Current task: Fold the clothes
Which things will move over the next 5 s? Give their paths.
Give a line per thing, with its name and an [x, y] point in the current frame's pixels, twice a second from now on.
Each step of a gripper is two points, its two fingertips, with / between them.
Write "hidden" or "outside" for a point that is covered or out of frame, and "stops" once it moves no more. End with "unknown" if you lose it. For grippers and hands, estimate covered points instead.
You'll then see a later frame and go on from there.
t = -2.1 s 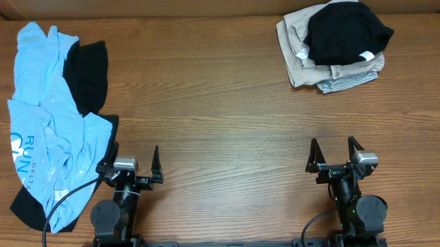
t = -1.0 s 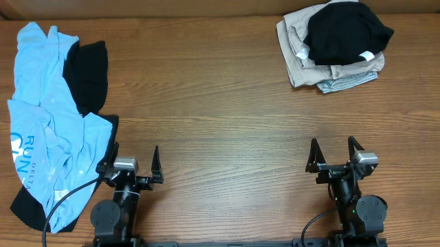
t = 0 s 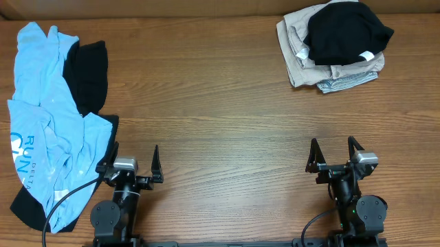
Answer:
light blue t-shirt: [54, 130] [54, 130] [54, 130] [54, 130] [54, 130] [54, 130] [53, 128] [57, 124] [64, 119] stops
black garment with white logo: [69, 137] [69, 137] [69, 137] [69, 137] [69, 137] [69, 137] [69, 136] [73, 134] [80, 130] stops
robot's left gripper: [118, 144]/[155, 146] [108, 146]/[149, 149] [103, 115]/[144, 116] [77, 123]/[114, 114] [56, 135]/[84, 124] [69, 131]/[86, 126] [79, 129]/[80, 129] [50, 96]/[62, 93] [67, 112]/[84, 106] [85, 144]/[96, 138] [53, 136]/[74, 124]
robot's right gripper: [314, 140]/[349, 138] [303, 146]/[337, 137] [307, 122]/[342, 116] [270, 102]/[289, 94] [247, 113]/[260, 108] [241, 113]/[256, 108] [243, 112]/[258, 107] [245, 111]/[260, 107] [251, 125]/[267, 122] [251, 128]/[269, 125] [252, 128]/[271, 125]

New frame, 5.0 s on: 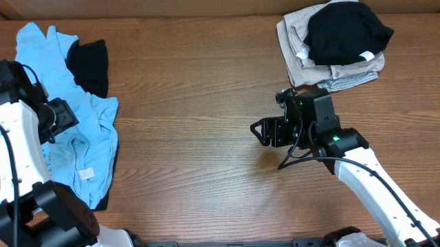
light blue t-shirt: [64, 119] [64, 119] [67, 113] [97, 90] [161, 56] [215, 87] [216, 111] [205, 130] stops
robot's left gripper: [53, 136]/[74, 124] [71, 142]/[82, 136] [86, 135]/[86, 135] [98, 44]/[98, 44] outside outside [126, 53]/[135, 55] [135, 50]/[173, 66] [188, 88]/[212, 107] [188, 100]/[208, 117] [193, 113]/[196, 115]
robot's right gripper: [252, 128]/[271, 125] [252, 130]/[271, 127] [253, 129]/[271, 126] [260, 115]/[279, 111] [277, 119]/[298, 111] [287, 127]/[311, 119] [282, 122]/[307, 117] [271, 117]/[296, 115] [295, 110]/[324, 113] [312, 105]/[341, 112] [312, 105]/[341, 112]

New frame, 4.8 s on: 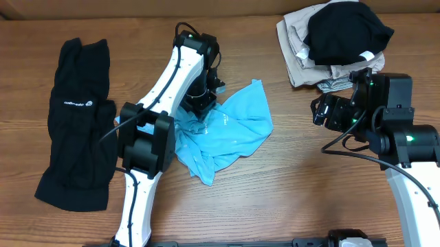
light blue t-shirt: [205, 130] [205, 130] [199, 118] [195, 115] [196, 117] [192, 118] [184, 120] [188, 121] stops
robot's left gripper: [190, 111]/[202, 120] [193, 115]/[194, 115] [165, 36]/[165, 36] [125, 22]/[126, 22] [135, 29]/[136, 29] [121, 31]/[122, 31] [81, 30]/[82, 30] [94, 38]/[94, 38] [99, 41]/[99, 41] [99, 42]/[99, 42] [101, 44]/[102, 44]
robot's right gripper: [312, 105]/[341, 112] [312, 105]/[341, 111] [305, 95]/[331, 99] [264, 83]/[288, 83] [254, 95]/[275, 97] [250, 110]/[265, 114] [283, 148]/[306, 156] [272, 102]/[296, 106] [254, 108]/[275, 105] [256, 117]/[274, 113] [267, 117]/[268, 117]

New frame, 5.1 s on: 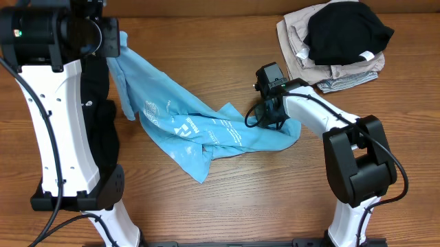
light blue t-shirt: [191, 121] [194, 100] [197, 101] [183, 122] [195, 134] [195, 134] [196, 136] [196, 136] [202, 123] [205, 96] [168, 104]
robot's left gripper: [103, 44]/[103, 44] [102, 39]/[102, 39] [68, 25]/[68, 25] [57, 43]/[58, 43] [79, 41]/[79, 41] [81, 41]/[81, 41] [87, 41]/[87, 41] [90, 41]/[90, 41] [89, 39]/[89, 39] [53, 16]/[53, 16] outside
robot's right gripper: [268, 118]/[268, 118] [307, 70]/[307, 70] [336, 71]/[336, 71] [329, 122]/[329, 122] [272, 173]/[290, 173] [252, 111]/[270, 108] [252, 119]/[266, 114] [254, 116]/[260, 114] [263, 105]/[263, 105] [331, 38]/[332, 38] outside

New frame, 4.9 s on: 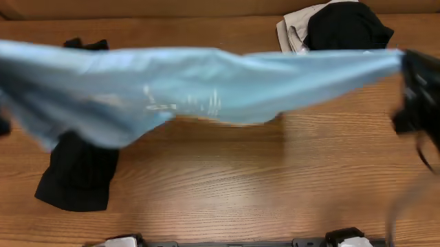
light blue t-shirt: [165, 86] [182, 177] [194, 134] [181, 110] [179, 116] [179, 114] [178, 113] [179, 121] [179, 129] [179, 135] [179, 136]
robot's left gripper: outside outside outside [63, 1]/[64, 0] [76, 35]/[77, 35] [70, 6]/[70, 6] [62, 25]/[62, 25] [79, 25]/[80, 25] [81, 59]/[81, 59] [76, 82]/[77, 82] [63, 94]/[98, 86]
robot's right gripper: [411, 59]/[411, 59] outside [357, 31]/[358, 31] [303, 33]/[303, 33] [298, 47]/[298, 47] [296, 10]/[296, 10] [289, 31]/[289, 31] [276, 25]/[276, 25] [293, 56]/[293, 56] [291, 83]/[291, 83] [282, 90]/[299, 90]

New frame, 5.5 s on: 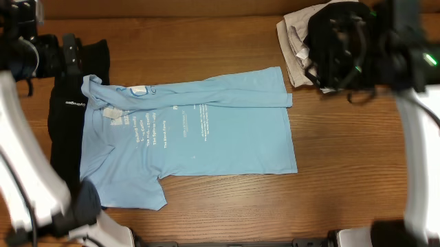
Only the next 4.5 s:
robot's left gripper: [38, 67]/[84, 59] [77, 134]/[118, 121] [125, 204]/[150, 179] [131, 214]/[148, 193] [138, 204]/[138, 204] [125, 209]/[136, 192] [122, 207]/[130, 194] [129, 196]/[129, 196] [127, 176]/[127, 175] [128, 179]/[128, 179]
robot's right gripper: [307, 76]/[330, 76] [315, 123]/[345, 132] [296, 131]/[326, 142] [297, 130]/[324, 140] [296, 131]/[320, 141] [293, 131]/[317, 140] [292, 128]/[316, 137] [294, 128]/[314, 136] [291, 148]/[310, 157] [289, 160]/[305, 170]

